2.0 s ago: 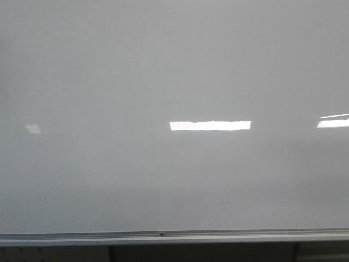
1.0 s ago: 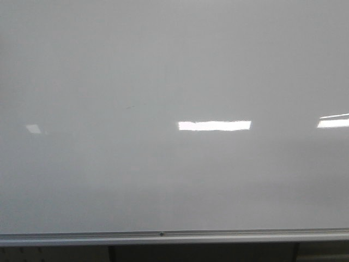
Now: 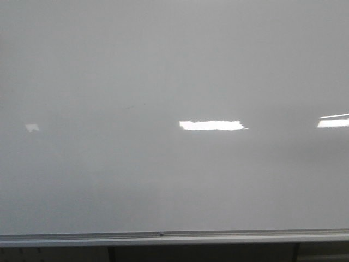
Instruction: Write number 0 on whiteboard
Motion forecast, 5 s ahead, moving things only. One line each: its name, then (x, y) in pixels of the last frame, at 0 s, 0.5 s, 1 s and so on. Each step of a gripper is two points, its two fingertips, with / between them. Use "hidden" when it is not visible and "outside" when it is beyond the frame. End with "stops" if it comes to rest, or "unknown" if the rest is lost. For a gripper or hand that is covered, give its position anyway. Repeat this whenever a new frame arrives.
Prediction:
white marker with taped lump: hidden hidden hidden hidden hidden hidden hidden hidden (63, 81) (110, 101) (122, 106)
left gripper: outside outside outside outside outside (1, 83)/(0, 82) outside outside (60, 113)/(53, 109) (96, 150)/(90, 140) (104, 160)/(98, 148)

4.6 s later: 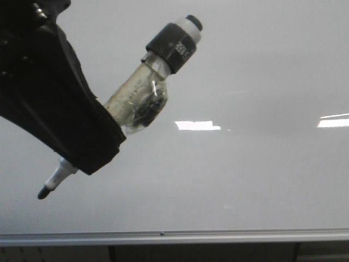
white marker with taped lump: (122, 106) (121, 107) (121, 107) (120, 108) (120, 110) (196, 149) (246, 136) (251, 78) (256, 20) (254, 0) (251, 9)
left gripper: (105, 159)/(99, 147) (103, 160)/(98, 148) (102, 162)/(97, 149) (100, 163)/(96, 150) (102, 168)/(92, 144) (104, 168)/(91, 138) (104, 166)/(94, 141) (102, 166)/(98, 146) (100, 166)/(101, 151) stops
right gripper: outside outside outside (145, 52)/(159, 70) (146, 53)/(161, 71) (206, 98)/(222, 108) outside outside outside outside outside

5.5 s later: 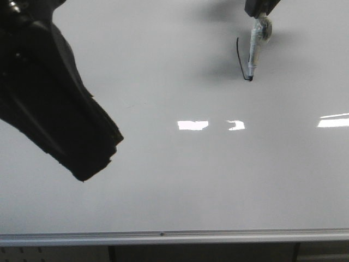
white marker with taped lump: (257, 36) (267, 16) (265, 4) (246, 2) (226, 0) (214, 10) (201, 35) (178, 23) (174, 22) hidden hidden
left gripper: (99, 166)/(103, 153) (99, 167)/(103, 153) (99, 167)/(103, 153) (99, 167)/(103, 153) (99, 167)/(103, 153) (128, 134)/(125, 134) (172, 75)/(158, 107) (175, 75)/(166, 104) (173, 84)/(166, 103) outside outside
right gripper: (251, 14)/(264, 14) outside outside outside outside outside (215, 0)/(232, 0) outside outside outside outside

